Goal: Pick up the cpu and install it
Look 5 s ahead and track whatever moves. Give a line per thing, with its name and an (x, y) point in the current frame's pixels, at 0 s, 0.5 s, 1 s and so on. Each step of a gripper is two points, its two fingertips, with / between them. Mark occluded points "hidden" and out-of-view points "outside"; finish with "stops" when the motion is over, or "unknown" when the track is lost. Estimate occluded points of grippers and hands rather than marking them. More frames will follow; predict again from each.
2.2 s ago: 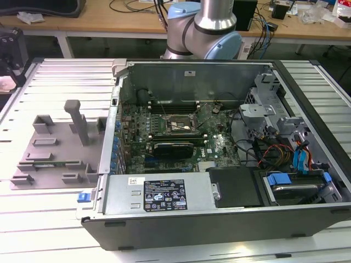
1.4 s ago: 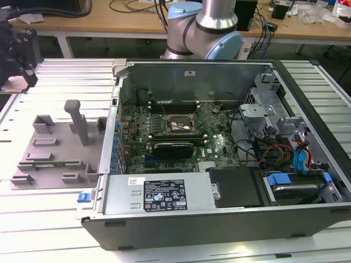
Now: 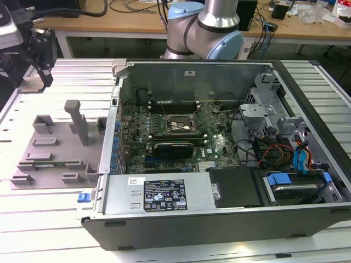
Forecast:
silver square CPU: (31, 84) (39, 84) (46, 84) (55, 84) (65, 84) (73, 84) (86, 84) (98, 84) (109, 83) (121, 83) (132, 83)
gripper: (53, 89)/(29, 90) (59, 89)/(35, 90) (66, 89)/(42, 90) (75, 89)/(52, 90) (83, 88)/(60, 90) (90, 88)/(67, 89) (104, 88)/(81, 89) (112, 88)/(89, 89) (124, 88)/(102, 89) (134, 87)/(111, 88) (145, 87)/(123, 88)

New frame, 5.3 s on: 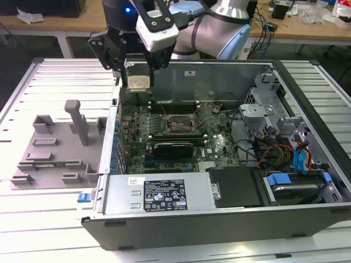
silver square CPU: (139, 83) (148, 83) (157, 83) (165, 83) (171, 83) (178, 83) (184, 84) (185, 84) (184, 90) (184, 94) (183, 96)
gripper: (151, 87)/(128, 88) (160, 87)/(138, 88) (168, 87)/(146, 88) (176, 86)/(154, 88) (183, 86)/(161, 87) (190, 86)/(169, 87) (195, 86)/(173, 87) (195, 88)/(173, 89) (194, 93)/(173, 94) (193, 97)/(173, 98) (193, 99)/(173, 100)

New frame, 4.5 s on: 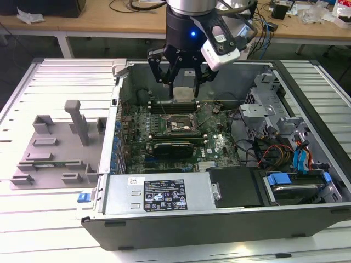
silver square CPU: (184, 94) (183, 96) (183, 98) (183, 99) (183, 100) (182, 103) (182, 105) (182, 105) (184, 105) stops
gripper: (193, 97)/(173, 98) (193, 99)/(173, 100) (193, 100)/(173, 101) (193, 101)/(173, 103) (193, 102)/(173, 103) (192, 105)/(173, 106) (191, 107)/(172, 108) (192, 106)/(173, 107) (193, 105)/(174, 106) stops

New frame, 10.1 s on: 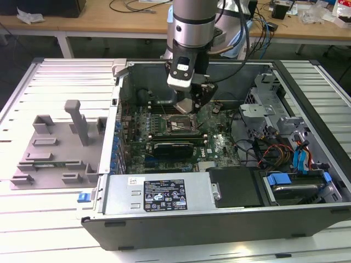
silver square CPU: (185, 106) (185, 106) (185, 107) (185, 107) (184, 107) (184, 108) (183, 110) (181, 115) (181, 118) stops
gripper: (194, 112)/(182, 103) (193, 114)/(184, 103) (192, 115)/(185, 103) (190, 116)/(186, 104) (190, 116)/(186, 104) (189, 115)/(185, 103) (188, 119)/(185, 107) (185, 123)/(183, 112) (184, 126)/(182, 114) stops

